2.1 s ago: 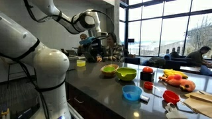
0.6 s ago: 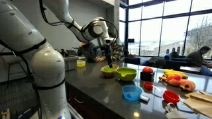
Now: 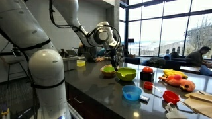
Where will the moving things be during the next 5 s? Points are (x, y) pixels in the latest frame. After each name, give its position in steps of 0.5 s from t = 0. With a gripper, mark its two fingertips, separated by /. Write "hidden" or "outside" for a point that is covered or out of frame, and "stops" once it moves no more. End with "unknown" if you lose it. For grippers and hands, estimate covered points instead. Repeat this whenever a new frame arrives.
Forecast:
robot gripper: (116, 71)/(117, 70) (117, 71)/(118, 70) (117, 72)/(118, 71) (122, 74)/(124, 72) (121, 76)/(127, 67) (119, 79)/(126, 70) (118, 82)/(126, 72) (116, 82)/(124, 72) (117, 85)/(124, 74) (119, 91)/(126, 80) (120, 96)/(126, 86)

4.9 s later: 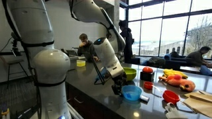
blue plastic bowl: (132, 93) (132, 93) (132, 93) (132, 93) (132, 93) (141, 98) (161, 111) (159, 112) stops
small flat black and silver box: (144, 99) (144, 99) (144, 99) (144, 99) (144, 99) (146, 99) (148, 100) stops
robot gripper: (121, 96)/(128, 86) (117, 93)/(119, 91) (107, 88)/(109, 87) (111, 89)/(113, 89) (118, 88)/(120, 87) (129, 93)/(131, 92) (139, 107)/(142, 105) (126, 92)/(128, 91) (116, 77)/(118, 76) (114, 70)/(116, 69) (115, 69)/(116, 68)

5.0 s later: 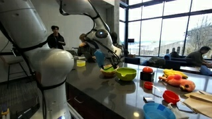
robot gripper: (115, 69)/(116, 68) (115, 70)/(117, 69) (117, 71)/(119, 70) (117, 74)/(120, 69) (118, 77)/(122, 67) (123, 78)/(127, 64) (125, 77)/(130, 63) (127, 72)/(133, 59) (127, 72)/(133, 58) (128, 75)/(133, 62) (129, 76)/(134, 63)

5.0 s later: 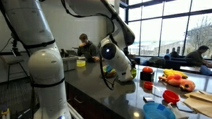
robot gripper: (129, 76)/(134, 63) (134, 78)/(139, 65) (138, 78)/(144, 65) (137, 78)/(142, 66) (140, 80)/(145, 67) (147, 81)/(151, 69) (148, 77)/(152, 67) (151, 81)/(155, 70) (153, 79)/(157, 72) (156, 78)/(159, 73) (158, 78)/(160, 74)

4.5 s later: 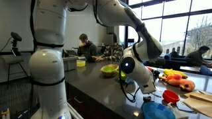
robot gripper: (156, 78)/(159, 73) (158, 78)/(160, 74) (160, 77)/(161, 75) (160, 77)/(162, 74) (161, 76)/(162, 73) (161, 76)/(163, 74) (160, 80)/(162, 78) (161, 80)/(162, 78) (162, 79)/(163, 77) (163, 77)/(164, 75) (164, 76)/(165, 74)

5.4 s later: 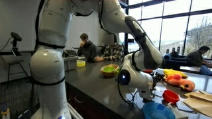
robot gripper: (163, 78)/(164, 75) (162, 77)/(163, 75) (162, 77)/(164, 75) (164, 76)/(165, 74) (164, 78)/(166, 75) (164, 78)/(165, 76) (163, 79)/(165, 76) (163, 80)/(164, 77) (163, 84)/(164, 77) stops

